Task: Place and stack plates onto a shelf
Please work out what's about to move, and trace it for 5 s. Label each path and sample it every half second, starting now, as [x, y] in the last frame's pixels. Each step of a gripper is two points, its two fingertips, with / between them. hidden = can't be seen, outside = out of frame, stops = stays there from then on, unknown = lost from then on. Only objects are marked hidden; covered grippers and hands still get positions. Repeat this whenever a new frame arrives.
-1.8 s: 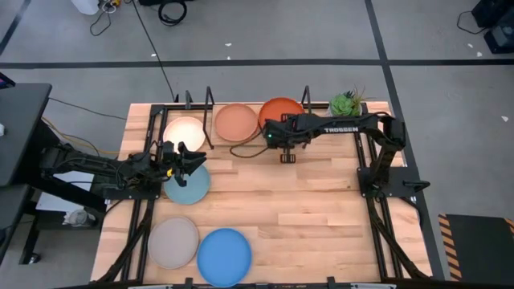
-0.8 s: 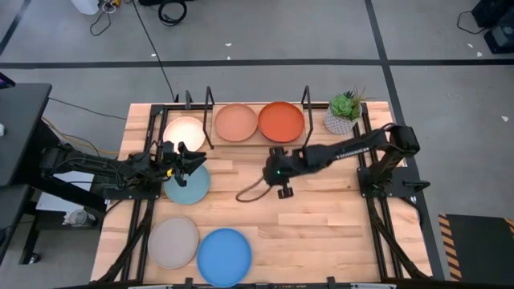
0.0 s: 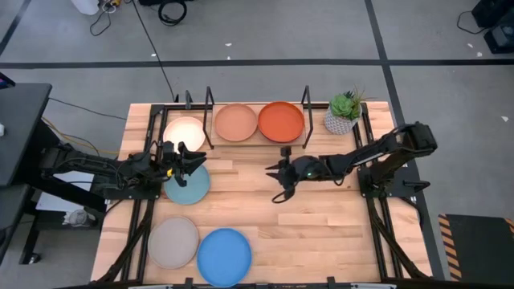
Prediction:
teal plate: [186, 183] [186, 183] [186, 183] [186, 183] [186, 183] [186, 183] [191, 183] [221, 169] [237, 119] [235, 118] [234, 122]
robot's left gripper: [206, 153]/[206, 157] [206, 153]/[206, 157] [213, 154]/[215, 159] [222, 162]/[224, 167] [213, 179]/[217, 183] [206, 184]/[210, 187] [208, 189]/[208, 189] [239, 183]/[239, 183] [243, 139]/[243, 139] [242, 138]/[242, 138] [241, 134]/[244, 139]
robot's right gripper: [266, 173]/[266, 169] [286, 176]/[286, 172] [292, 176]/[292, 172] [292, 175]/[292, 171] [292, 170]/[293, 166] [292, 171]/[292, 167] [292, 171]/[292, 167] stops

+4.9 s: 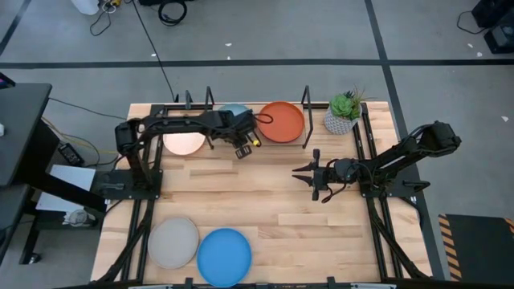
pale pink plate: [184, 136] [184, 136] [184, 136] [184, 136] [184, 136] [184, 136] [179, 135] [178, 135] [178, 136] [176, 139] [174, 141]
robot's left gripper: [242, 134]/[244, 139] [229, 148]/[232, 154] [209, 142]/[212, 146] [199, 151]/[202, 155] [193, 152]/[196, 154] [191, 152]/[194, 154] [191, 153]/[195, 155] [191, 151]/[194, 154] [193, 149]/[195, 152] [187, 148]/[192, 153] [187, 154]/[189, 156]

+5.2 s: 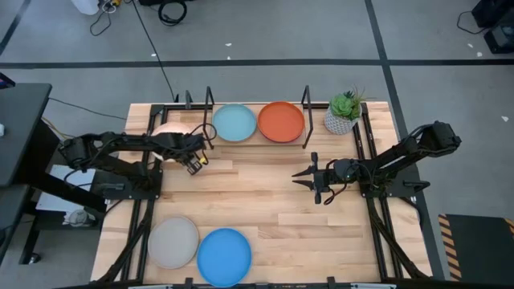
pale pink plate: [173, 142] [171, 124] [207, 87] [232, 107] [236, 117] [234, 120] stops
robot's left gripper: [189, 157]/[189, 157] [191, 137]/[192, 137] [221, 112]/[222, 112] [246, 129]/[246, 129] [243, 133]/[243, 133] [241, 133]/[243, 138] [231, 129]/[234, 134] [225, 133]/[227, 139] [232, 138]/[235, 144] [229, 200]/[232, 206] [235, 216]/[235, 223]

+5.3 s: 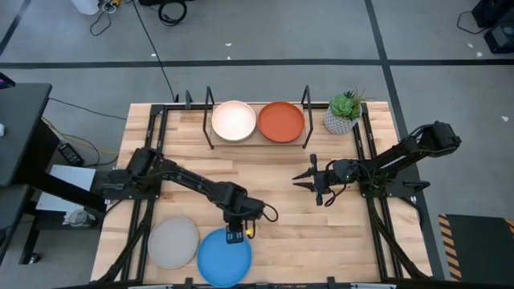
blue plate: [224, 257] [225, 254] [238, 231] [254, 200] [263, 144] [266, 120] [274, 114] [278, 117] [279, 121] stops
robot's left gripper: [236, 226]/[237, 233] [238, 223]/[237, 230] [238, 215]/[238, 216] [244, 175]/[244, 176] [247, 127]/[247, 127] [246, 106]/[246, 107] [258, 102]/[258, 102] [260, 104]/[261, 104] [264, 102]/[268, 108] [257, 165]/[259, 172] [239, 206]/[242, 212]

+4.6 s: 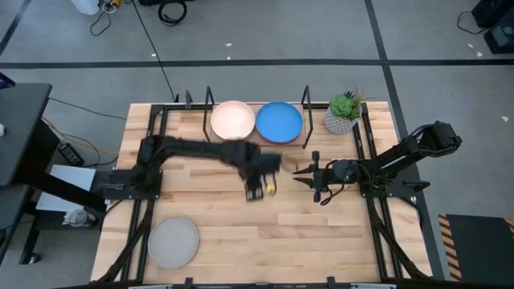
grey plate: [173, 242] [173, 242] [173, 242] [173, 242] [173, 242] [173, 242] [182, 233] [203, 190] [228, 138] [236, 118] [233, 118]
robot's left gripper: [255, 178]/[256, 185] [232, 211]/[235, 217] [203, 224]/[208, 229] [197, 237]/[203, 240] [193, 239]/[200, 242] [194, 239]/[201, 242] [199, 241]/[199, 241] [236, 220]/[236, 221] [240, 154]/[240, 154] [238, 126]/[238, 127] [235, 137]/[235, 138]

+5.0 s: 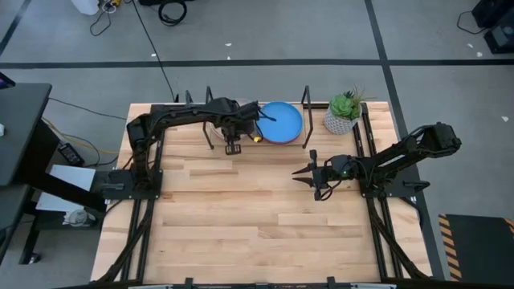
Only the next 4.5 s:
robot's left gripper: [235, 137]/[235, 138] [228, 138]/[228, 138] [227, 138]/[227, 139] [230, 135]/[230, 139] [229, 131]/[229, 136] [234, 129]/[235, 133] [237, 127]/[238, 131] [245, 141]/[245, 143] [229, 151]/[229, 152] [222, 153]/[222, 153]

